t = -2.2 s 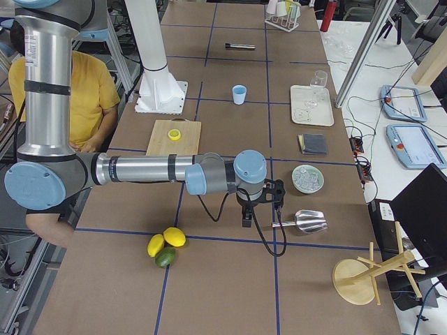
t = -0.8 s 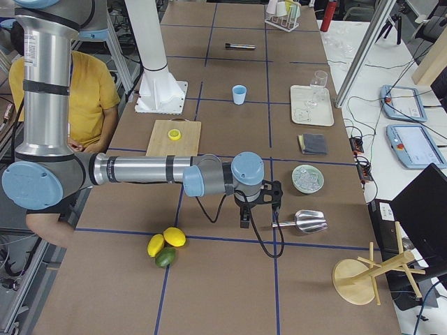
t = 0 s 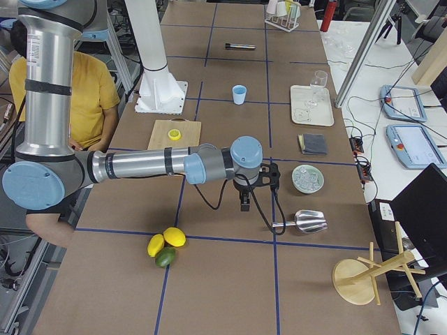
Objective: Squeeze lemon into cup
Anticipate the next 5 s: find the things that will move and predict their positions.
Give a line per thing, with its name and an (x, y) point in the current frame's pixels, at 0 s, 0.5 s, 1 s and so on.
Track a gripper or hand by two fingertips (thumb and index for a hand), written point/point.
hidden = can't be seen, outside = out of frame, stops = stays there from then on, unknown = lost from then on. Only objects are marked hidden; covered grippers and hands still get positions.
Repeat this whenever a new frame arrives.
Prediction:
robot's right gripper: (242, 180)/(243, 203) (222, 146)/(223, 166) (206, 129)/(205, 145) (190, 125)/(189, 140) (180, 124)/(180, 139) (176, 125)/(175, 139) (174, 127)/(173, 141) (174, 127)/(174, 141) (175, 130)/(174, 140) (176, 131)/(175, 139) (176, 130)/(176, 136)

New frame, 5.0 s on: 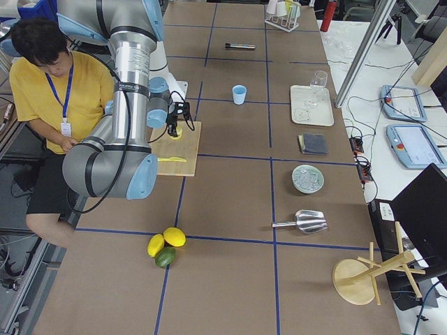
yellow lemon slice: (177, 131) (192, 116) (207, 101) (222, 86) (235, 81) (241, 81) (241, 85) hidden hidden hidden hidden
hand on the right: outside outside outside (82, 149)/(82, 156) (85, 149)/(84, 156) (86, 149)/(86, 155) (86, 149)/(85, 155) (85, 148)/(84, 154) (84, 146)/(81, 152) (83, 144)/(80, 149) (82, 140)/(80, 146)
robot's left gripper: outside outside outside outside outside outside outside outside outside (249, 3)/(245, 6) (244, 26)/(240, 30)
robot's right gripper: (176, 130)/(176, 136) (180, 125)/(180, 130) (194, 109)/(194, 115) (221, 87)/(220, 92) (239, 80)/(238, 85) (243, 83)/(242, 87) (241, 87)/(239, 92) (240, 84)/(237, 94) (241, 79)/(238, 91) (248, 80)/(244, 94) (253, 106)/(252, 123)

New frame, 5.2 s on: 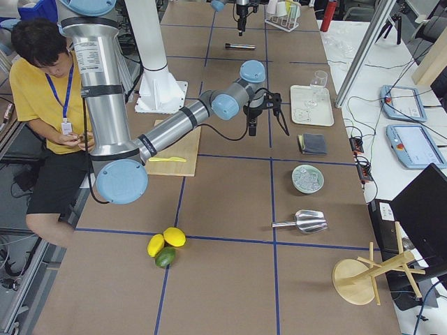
steel muddler with black tip: (240, 47) (240, 47) (240, 47) (240, 47) (241, 46) (242, 46) (242, 40) (244, 34) (245, 32) (247, 46) (249, 60)
hand on the left: (79, 136)/(81, 141) (79, 137)/(81, 142) (79, 139)/(81, 143) (79, 140)/(81, 145) (79, 141)/(80, 147) (78, 142)/(78, 149) (74, 146)/(72, 156) outside outside outside outside
hand on the right: (82, 139)/(80, 145) outside outside outside outside outside (75, 146)/(73, 154) outside outside outside (97, 75)/(92, 70)
robot's left gripper: (243, 31)/(240, 35) (240, 38)/(239, 43) (242, 41)/(241, 47) (245, 44)/(244, 50) (244, 47)/(244, 50) (246, 46)/(246, 49) (248, 40)/(247, 42) (254, 28)/(252, 30) (253, 30)/(250, 31) (252, 40)/(249, 42) (257, 55)/(253, 57)
robot's right gripper: (253, 115)/(253, 133) (252, 126)/(251, 144) (250, 127)/(249, 145) (250, 126)/(249, 144) (250, 126)/(249, 144) (250, 127)/(249, 145) (249, 129)/(248, 147) (245, 135)/(244, 153) (242, 141)/(241, 160) (242, 147)/(240, 166) (242, 148)/(239, 167)

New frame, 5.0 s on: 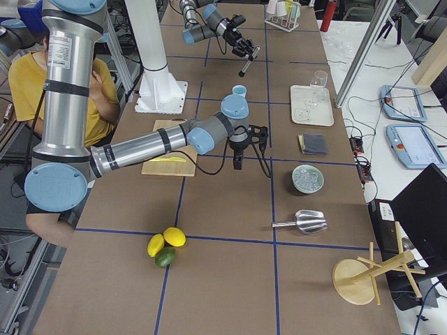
steel muddler with black tip: (249, 61) (248, 69) (247, 76) (245, 81) (244, 85) (244, 85) (244, 82) (245, 79) (254, 64) (264, 48) (259, 45)
hand on the right: (97, 75)/(92, 70) (92, 102)/(88, 102) (88, 128)/(85, 134) (87, 138)/(85, 145) outside outside outside outside outside (87, 144)/(85, 148) (86, 143)/(84, 147)
robot's left gripper: (256, 56)/(253, 58) (252, 66)/(249, 69) (253, 72)/(250, 75) (250, 78)/(247, 80) (249, 81)/(246, 84) (249, 82)/(246, 85) (248, 83)/(245, 86) (250, 75)/(247, 77) (260, 55)/(257, 58) (272, 44)/(269, 47) (268, 43)/(267, 46)

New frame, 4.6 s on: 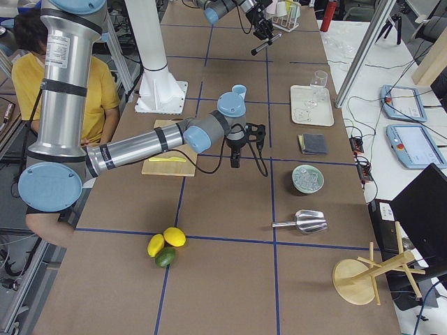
steel muddler with black tip: (266, 44) (257, 46) (249, 47) (249, 41) (248, 41) (247, 41) stops
hand on the left: (84, 140)/(87, 142) (84, 139)/(87, 142) (84, 138)/(86, 142) outside (83, 142)/(86, 144) outside outside outside outside (91, 128)/(95, 136) (89, 132)/(93, 140)
robot's left gripper: (273, 42)/(270, 45) (265, 44)/(264, 46) (254, 48)/(254, 50) (254, 42)/(253, 45) (252, 42)/(252, 44) (251, 43)/(250, 46) (251, 43)/(251, 46) (251, 43)/(251, 46) (250, 43)/(250, 46) (250, 43)/(250, 47) (251, 39)/(250, 46)

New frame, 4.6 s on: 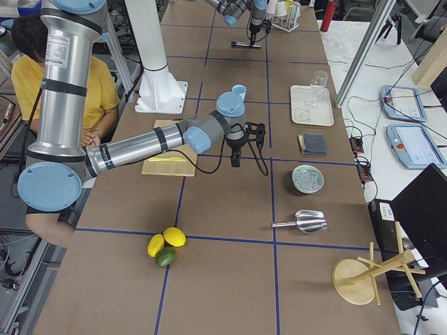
hand on the left: (91, 128)/(95, 136) (88, 133)/(92, 141) (86, 139)/(90, 146) (85, 142)/(89, 148) outside outside outside outside outside outside outside
hand on the right: (89, 137)/(86, 144) (87, 139)/(86, 146) (85, 141)/(85, 148) (85, 142)/(85, 149) outside outside outside outside (83, 148)/(82, 153) stops
robot's left gripper: (250, 43)/(250, 47) (253, 36)/(252, 44) (263, 10)/(260, 16) outside outside outside outside outside outside stops
robot's right gripper: (240, 145)/(238, 165) (239, 146)/(237, 165) (244, 163)/(242, 183) (252, 176)/(252, 197) (264, 163)/(266, 184) (264, 160)/(268, 181) (268, 175)/(270, 197) (256, 195)/(259, 218) (246, 195)/(248, 219) stops

